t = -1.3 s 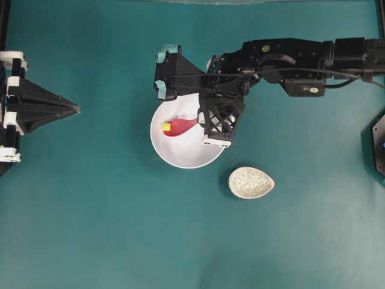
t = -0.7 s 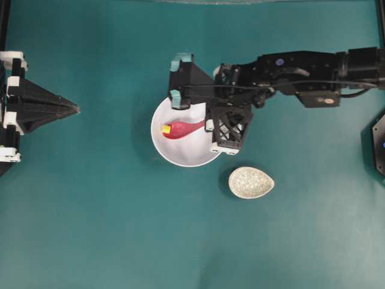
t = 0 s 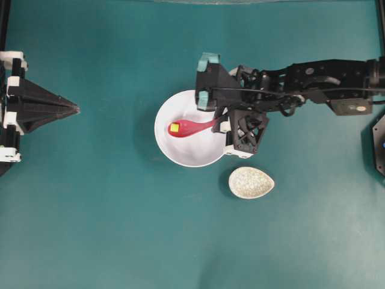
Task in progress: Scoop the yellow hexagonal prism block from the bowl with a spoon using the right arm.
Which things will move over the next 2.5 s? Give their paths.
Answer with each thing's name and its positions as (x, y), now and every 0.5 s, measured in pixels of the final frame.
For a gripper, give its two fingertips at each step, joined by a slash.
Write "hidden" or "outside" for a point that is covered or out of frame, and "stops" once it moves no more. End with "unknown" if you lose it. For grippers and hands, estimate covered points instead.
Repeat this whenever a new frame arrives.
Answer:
red spoon: (192, 127) (202, 121) (208, 114) (206, 108) (207, 105) (208, 101)
yellow hexagonal block: (174, 128) (184, 121) (189, 113) (186, 107) (187, 104) (187, 100)
robot's right gripper: (213, 134)/(215, 115) (225, 131)/(227, 111) (230, 127)/(233, 107) (228, 120)/(230, 99) (228, 115)/(229, 93) (234, 112)/(234, 89)

